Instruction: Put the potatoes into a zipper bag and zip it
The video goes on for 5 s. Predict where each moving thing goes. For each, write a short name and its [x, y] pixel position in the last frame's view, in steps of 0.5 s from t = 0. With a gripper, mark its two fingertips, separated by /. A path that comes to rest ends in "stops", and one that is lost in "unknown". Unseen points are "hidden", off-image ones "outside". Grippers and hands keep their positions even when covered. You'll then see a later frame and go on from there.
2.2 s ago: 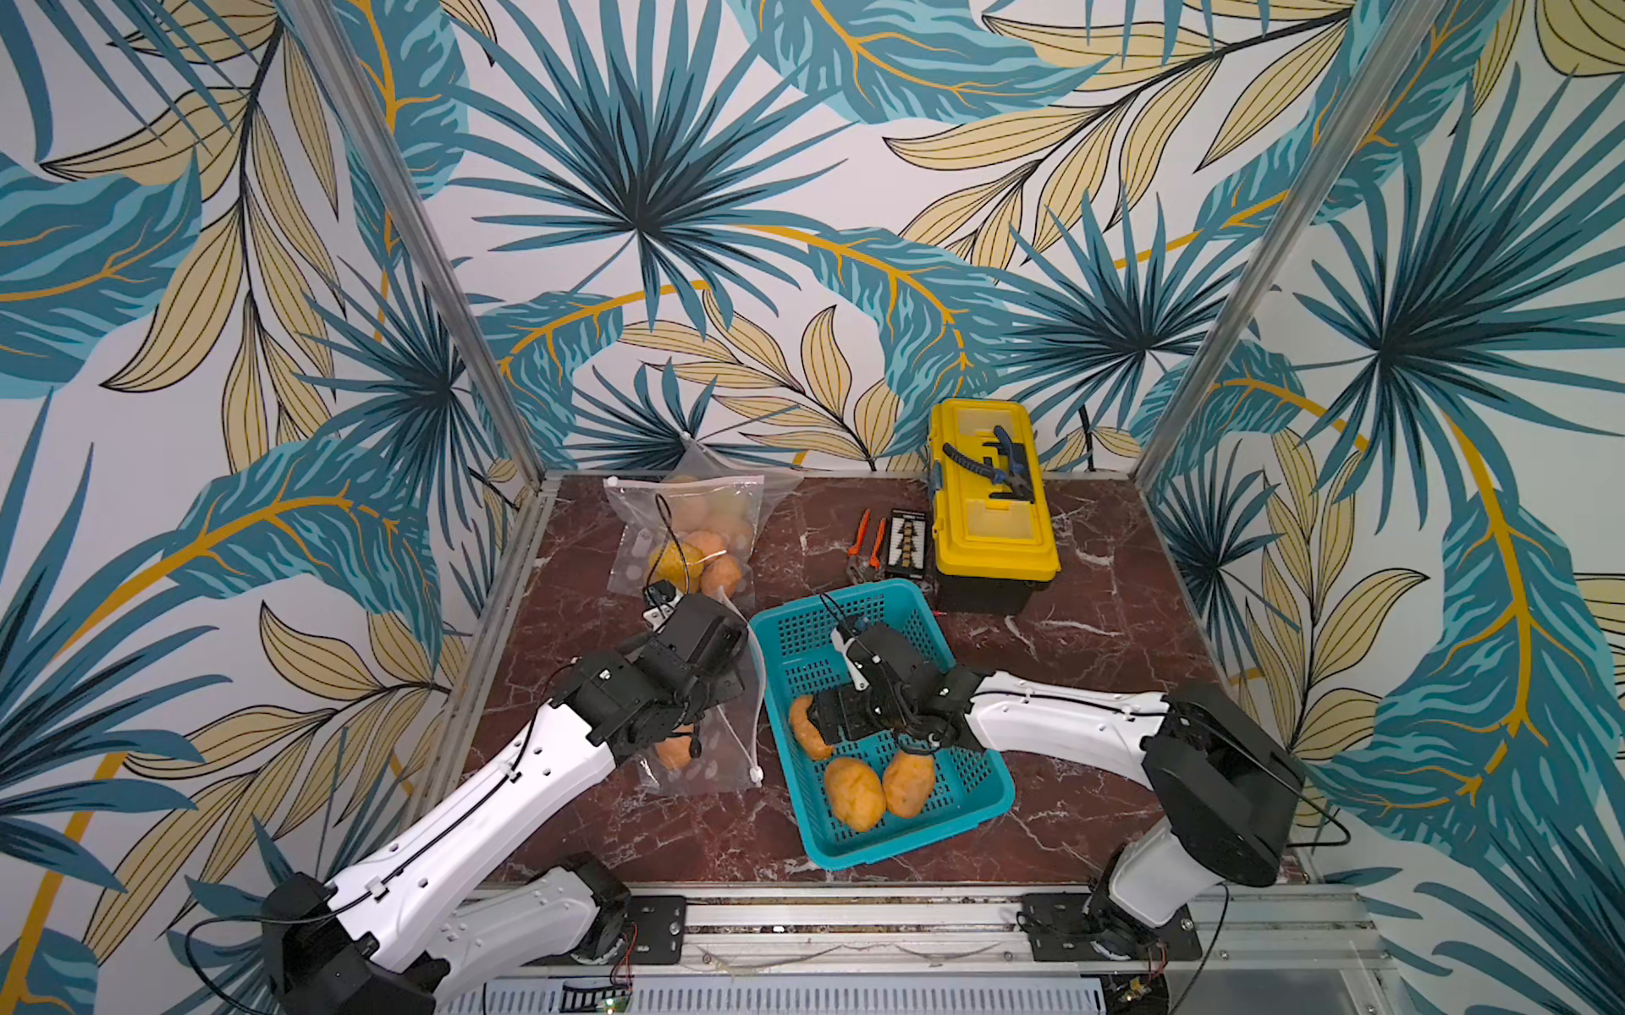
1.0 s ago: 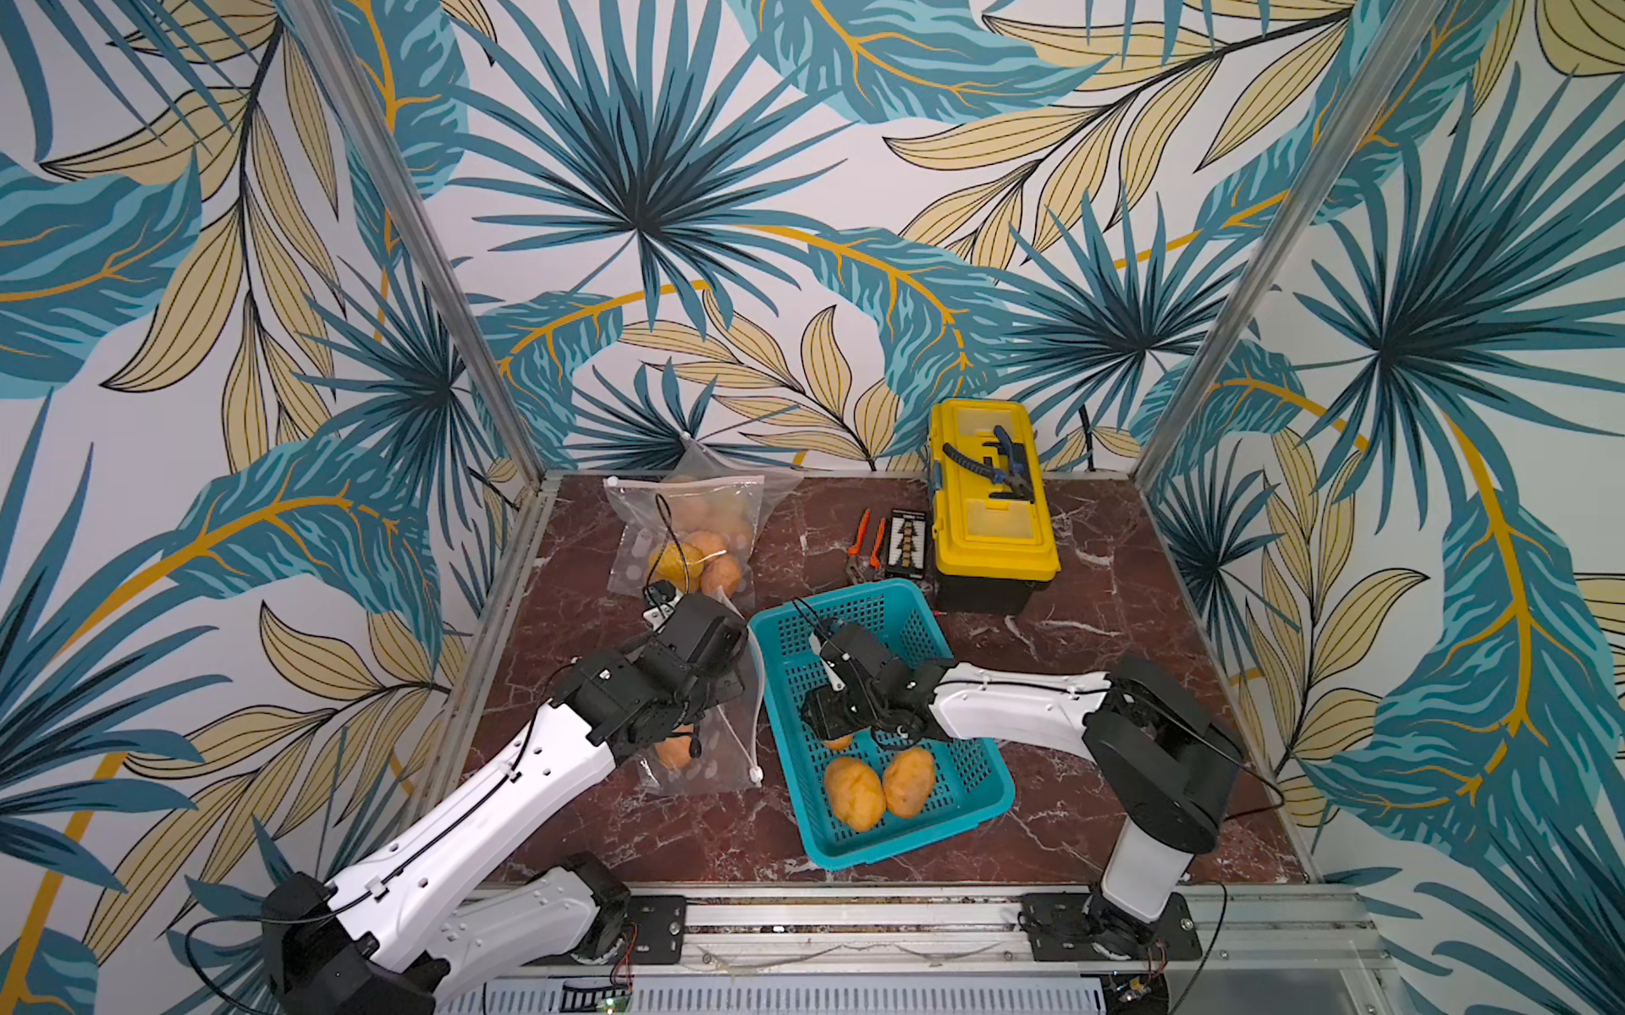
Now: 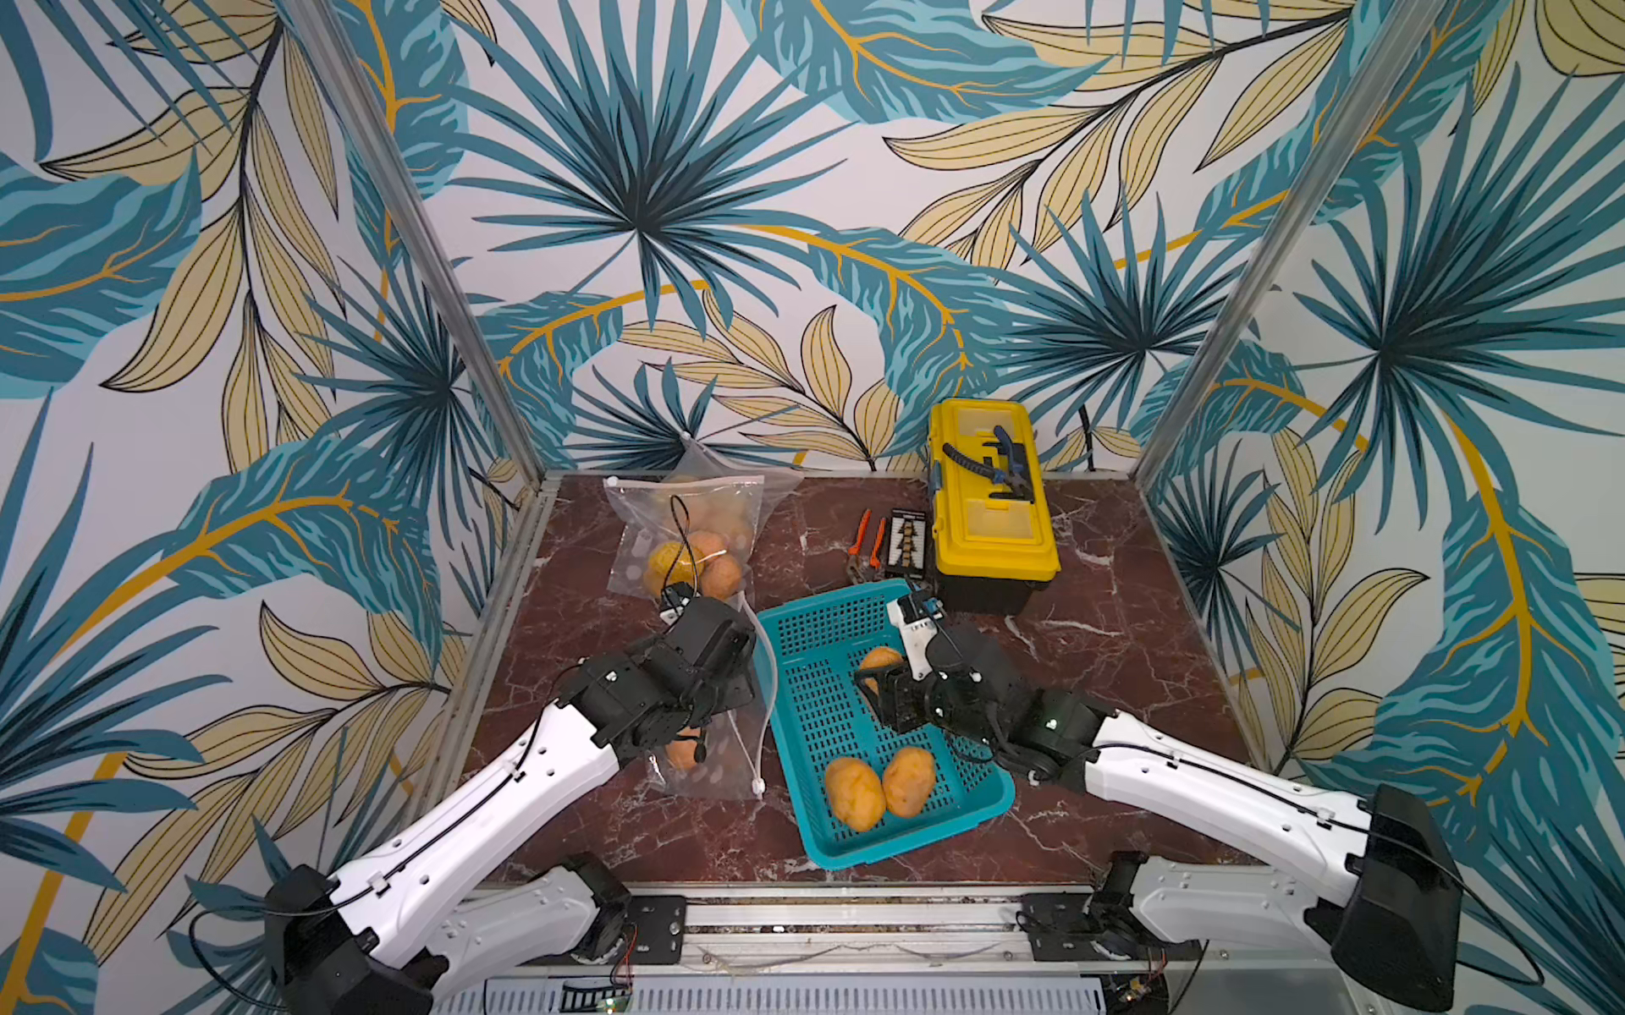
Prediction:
brown oval potato: [878, 670] [828, 665] [773, 659] [751, 671] [730, 713] [713, 740] stops
tan oval potato: [909, 782] [909, 782] [909, 782] [909, 782] [909, 782] [909, 782] [909, 782] [908, 782] [908, 783] [907, 784] [869, 750]
robot's right gripper: [858, 685]/[888, 672] [808, 688]/[837, 668] [741, 685]/[768, 666] [733, 670]/[761, 652] [730, 669]/[772, 647] [746, 678]/[795, 651] [811, 685]/[866, 653] [881, 731]/[937, 711] [885, 774]/[940, 760] [883, 786]/[935, 775] [901, 760]/[939, 753]

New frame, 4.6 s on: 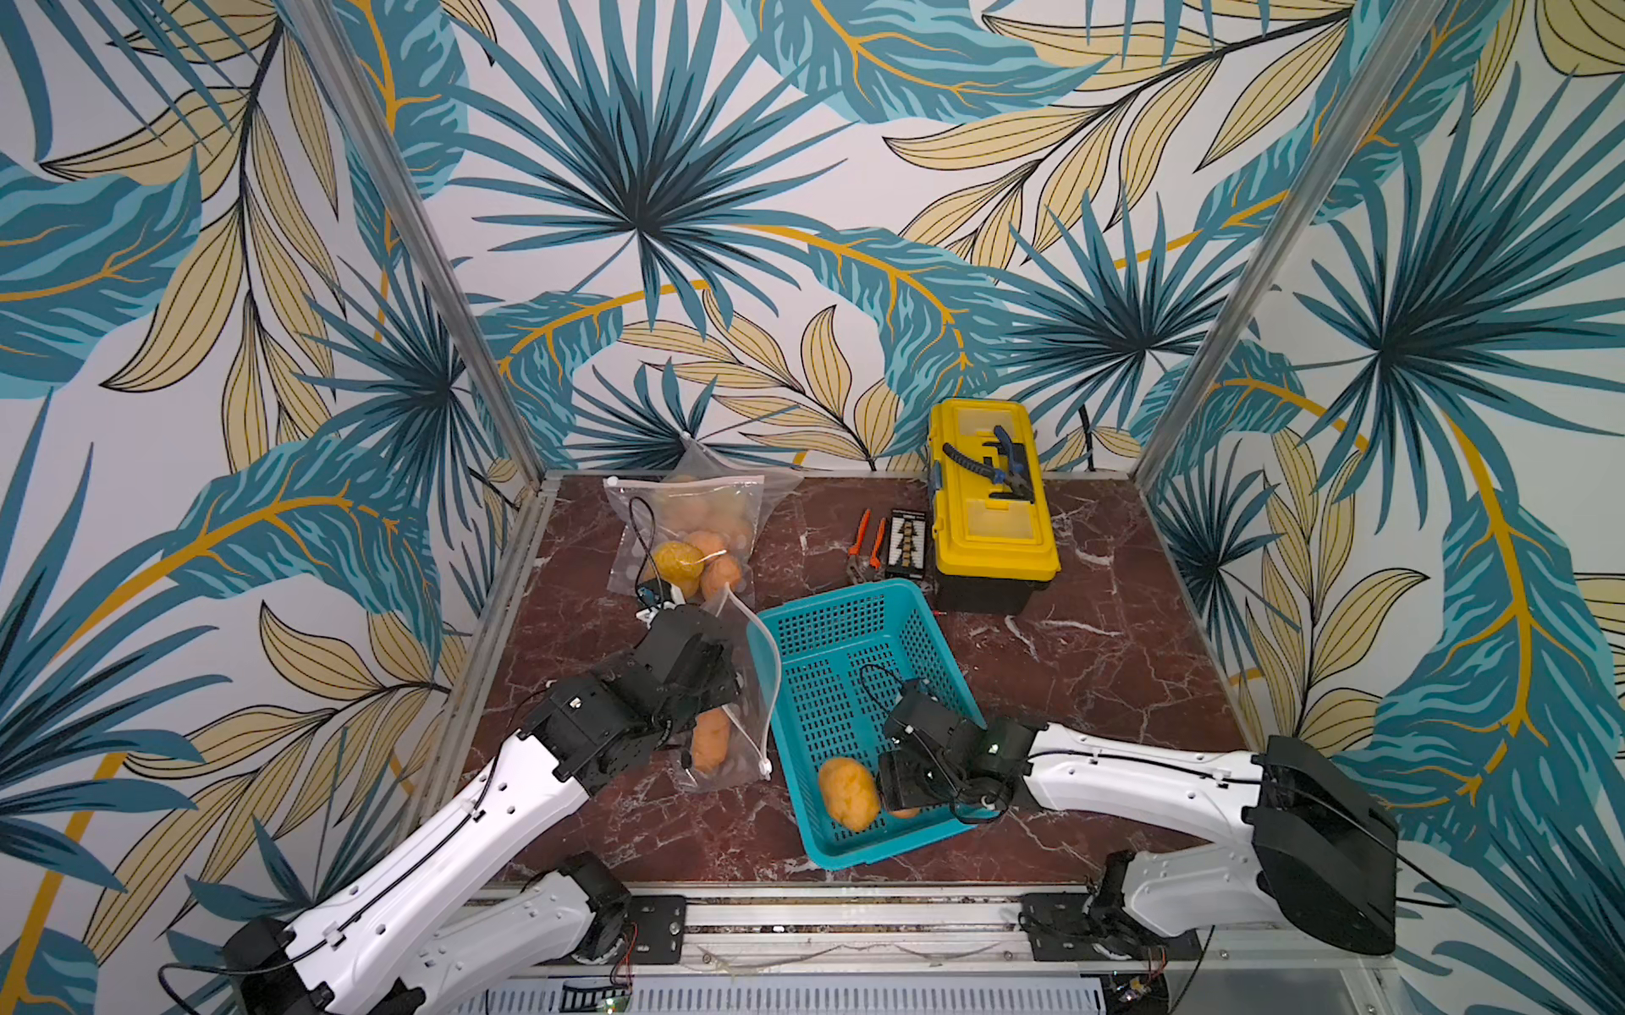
tan oval potato: [906, 784] [859, 741] [812, 699] [769, 670] [741, 695] [724, 709] stops
large yellow potato: [848, 792] [851, 792] [854, 792] [856, 792] [856, 792] [856, 792] [856, 792] [857, 793] [856, 790] [857, 772] [873, 710]
robot's right gripper: [885, 785]/[930, 777] [903, 744]/[941, 736] [822, 705]/[858, 684] [750, 693]/[784, 667] [734, 693]/[784, 656] [821, 696]/[879, 662] [853, 736]/[913, 712] [820, 769]/[876, 749] [832, 777]/[888, 760] [844, 798]/[883, 787] [859, 740]/[896, 726]

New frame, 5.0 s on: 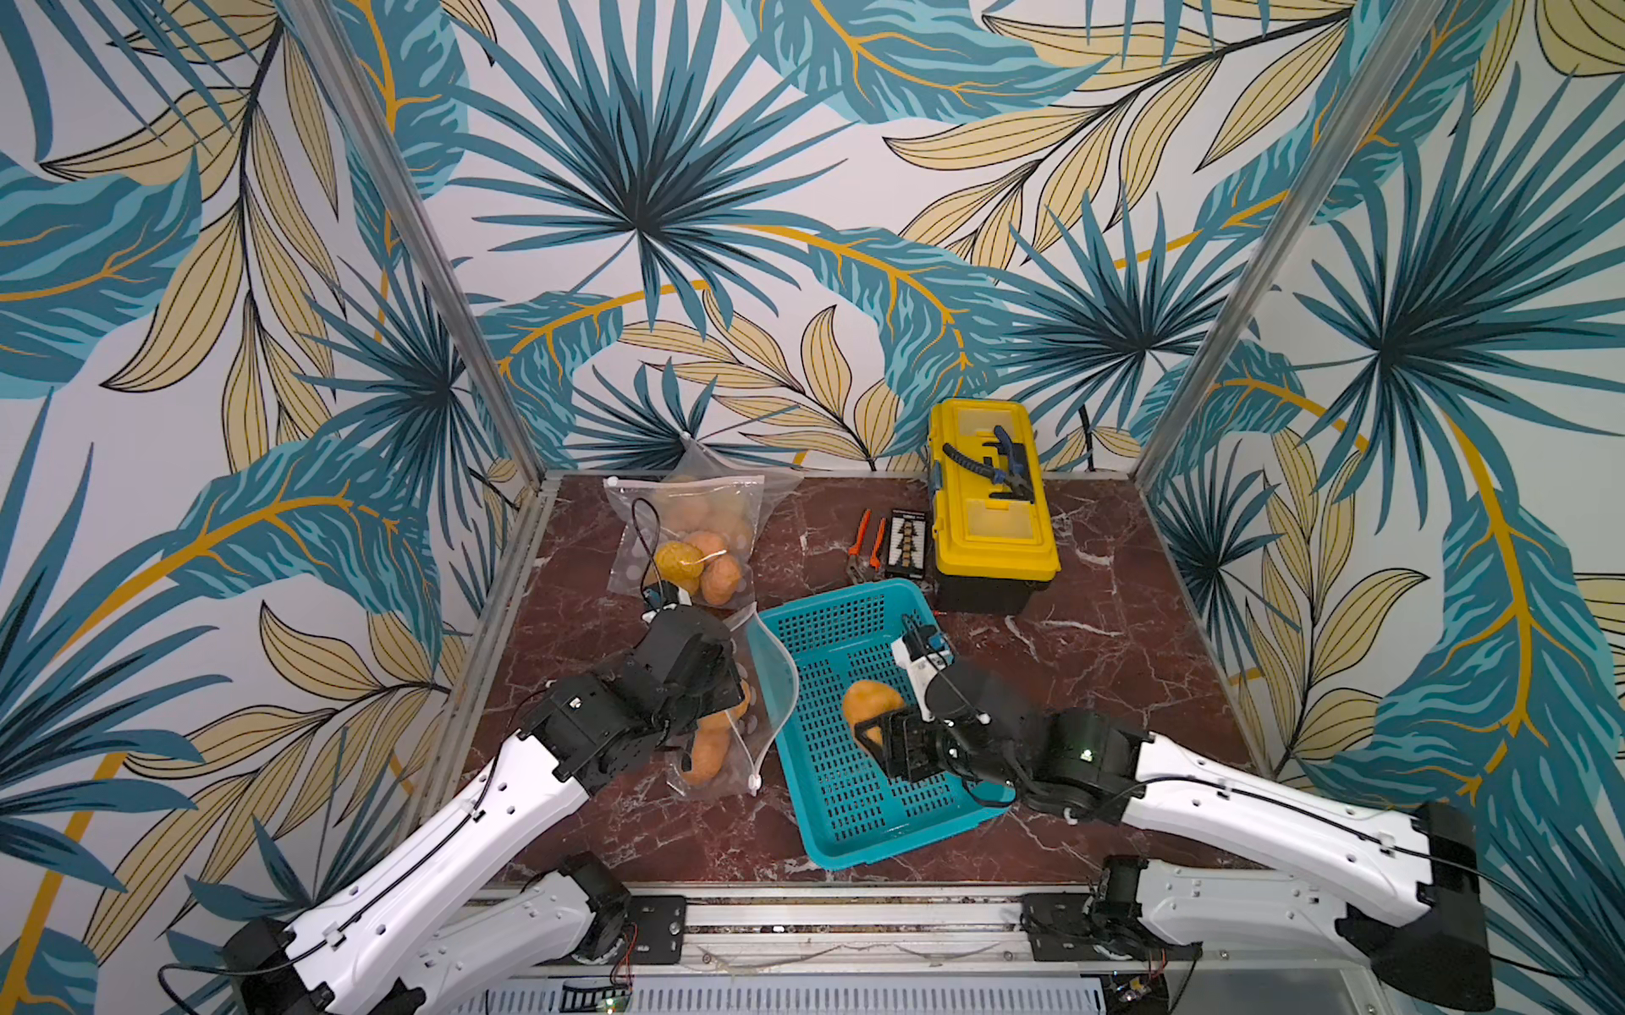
clear zipper bag: [719, 705] [716, 705] [716, 708] [716, 710] [719, 710] [717, 694] [716, 678] [708, 667] stops
brown oval potato: [708, 751] [708, 751] [708, 751] [701, 756] [701, 756] [717, 710] [734, 665] hidden hidden hidden hidden
tan oval potato: [724, 708] [724, 708] [721, 713] [714, 723] [714, 723] [717, 678] [721, 632] [708, 647] stops
large yellow potato: [873, 710] [772, 657] [757, 672] [752, 718] [752, 716] [746, 716] [741, 716] [731, 690] stops
robot's left gripper: [723, 669]/[724, 669] [724, 669]/[724, 669] [724, 670]/[724, 669] [724, 670]/[725, 669] [724, 670]/[725, 669] [716, 667]/[716, 667] [698, 665]/[699, 665] [675, 658]/[675, 657] stops
robot's right gripper: [859, 740]/[896, 726] [763, 692]/[800, 670] [742, 706]/[783, 682] [747, 694]/[801, 663] [784, 688]/[830, 665] [780, 656]/[780, 656] [757, 640]/[772, 633] [782, 713]/[819, 673] [745, 726]/[773, 691] [750, 702]/[754, 697] [755, 702]/[755, 701]

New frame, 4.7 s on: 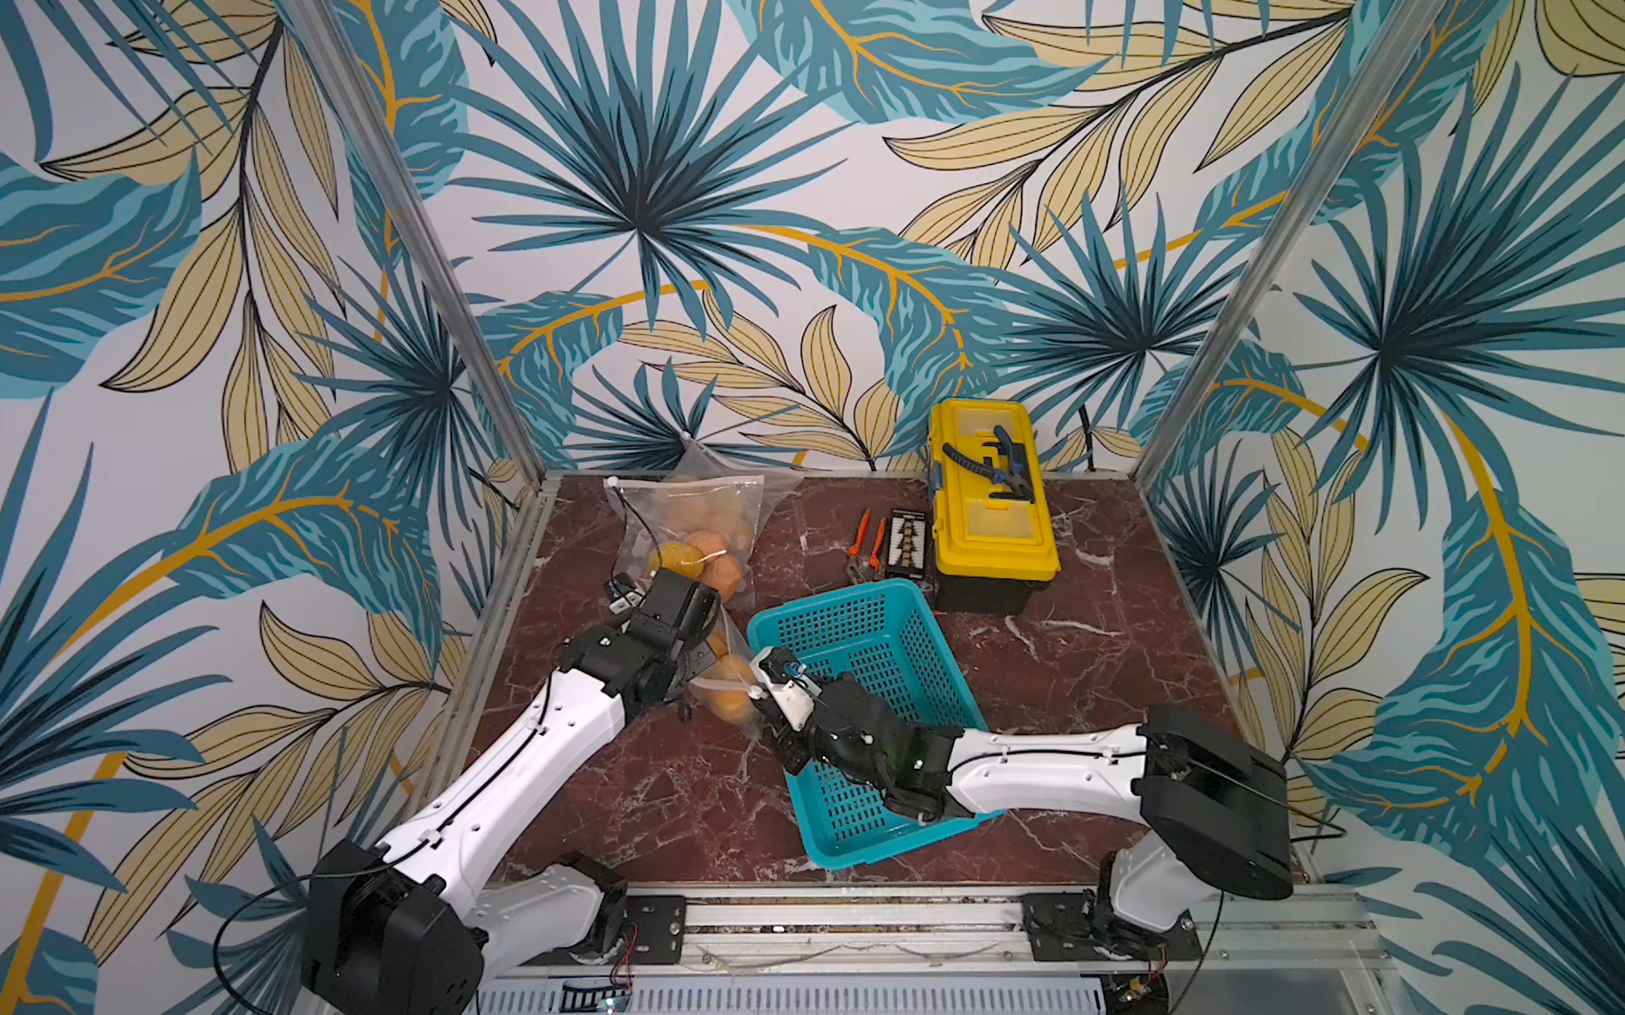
brown oval potato: hidden hidden hidden [708, 648] [705, 651] [701, 652] hidden hidden hidden hidden [703, 683]
tan oval potato: [708, 647] [706, 643] [703, 638] [700, 636] [697, 642] [696, 647] hidden hidden hidden hidden [726, 693]
robot's left gripper: [676, 656]/[677, 656] [678, 657]/[678, 656] [680, 657]/[681, 657] [666, 686]/[688, 669] [701, 700]/[717, 686] [695, 687]/[715, 670] [727, 687]/[740, 676] [725, 682]/[737, 673] [728, 678]/[734, 674] [728, 677]/[732, 674] [709, 641]/[713, 637]

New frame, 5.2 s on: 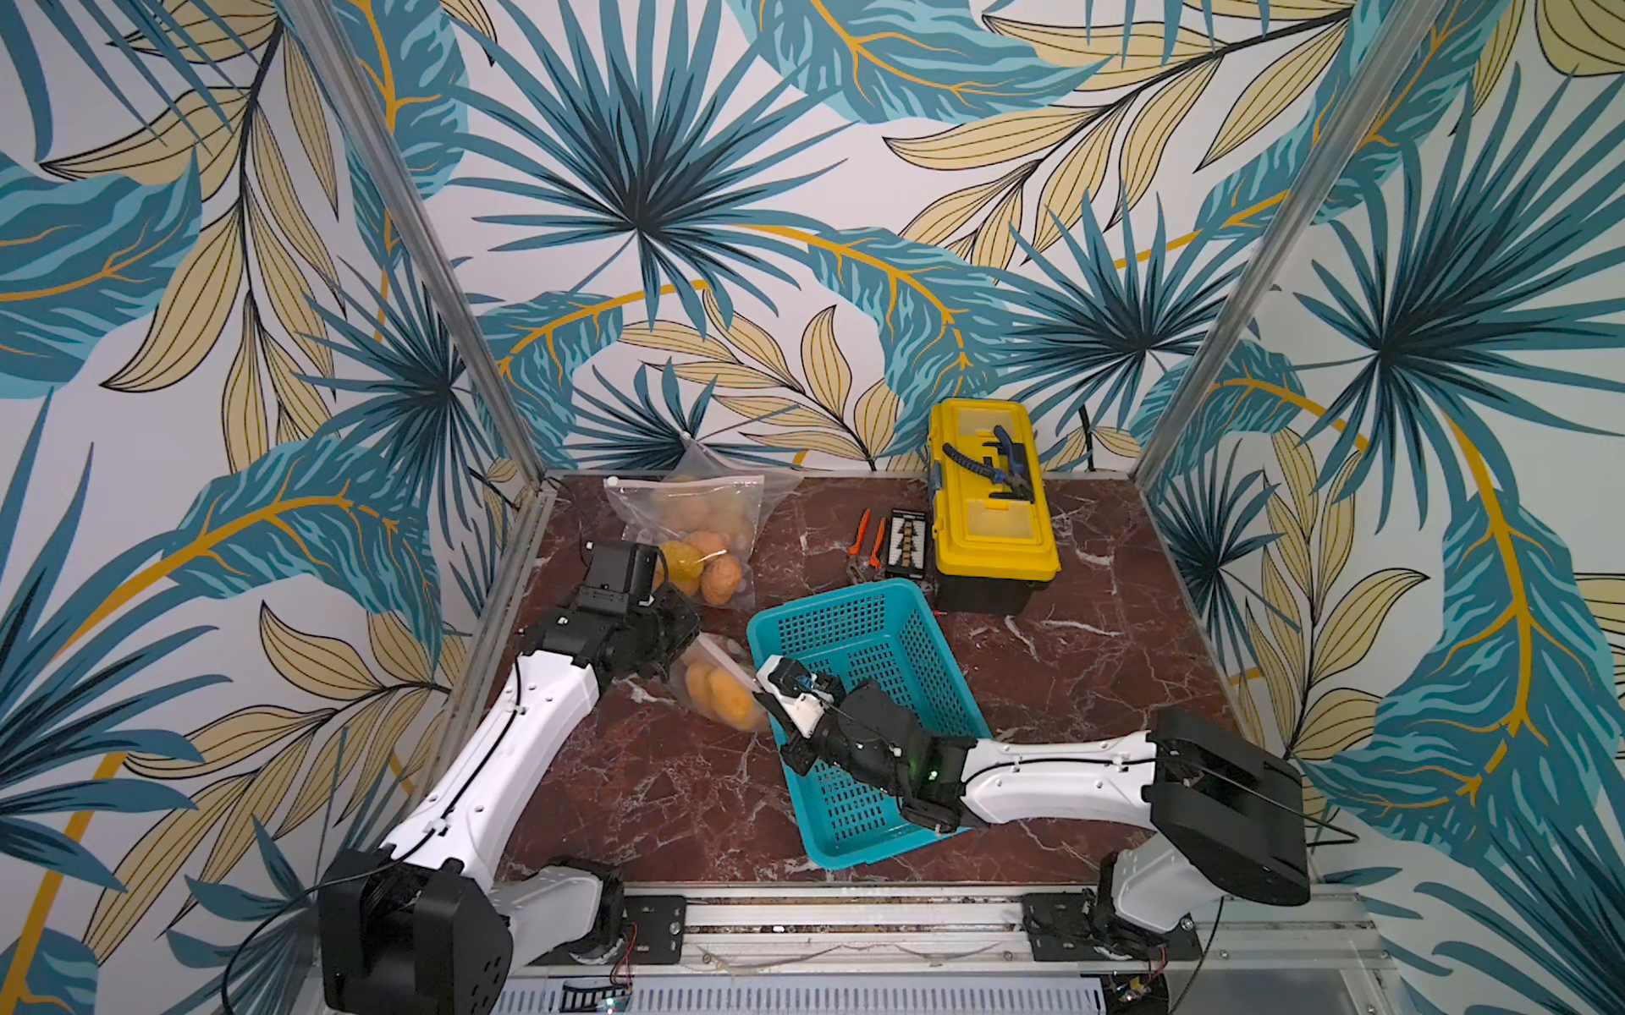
clear zipper bag: [706, 675] [698, 678] [686, 661] [670, 622] [688, 584] stops
brown oval potato: [703, 683] [703, 686] [693, 673] [670, 642] [686, 604] stops
tan oval potato: [726, 693] [726, 696] [724, 685] [719, 657] [721, 627] stops
large yellow potato: [734, 700] [734, 702] [727, 675] [711, 617] [726, 584] stops
small brown potato: [696, 680] [696, 685] [677, 679] [637, 660] [650, 622] stops
robot's left gripper: [690, 626]/[693, 622] [629, 622]/[632, 617] [603, 618]/[606, 613] [572, 558]/[574, 553] [602, 534]/[616, 509] [557, 546]/[594, 490] [518, 648]/[567, 600] [524, 647]/[577, 605] [551, 571]/[620, 550] [579, 617]/[645, 604] [585, 611]/[649, 602]
robot's right gripper: [758, 703]/[759, 703] [758, 708]/[758, 707] [754, 708]/[754, 707] [740, 563]/[741, 563] [763, 532]/[777, 527] [889, 489]/[952, 479] [1102, 586]/[1177, 611] [1113, 609]/[1176, 640] [1075, 606]/[1135, 629] [1038, 607]/[1098, 616] [1032, 602]/[1091, 607]

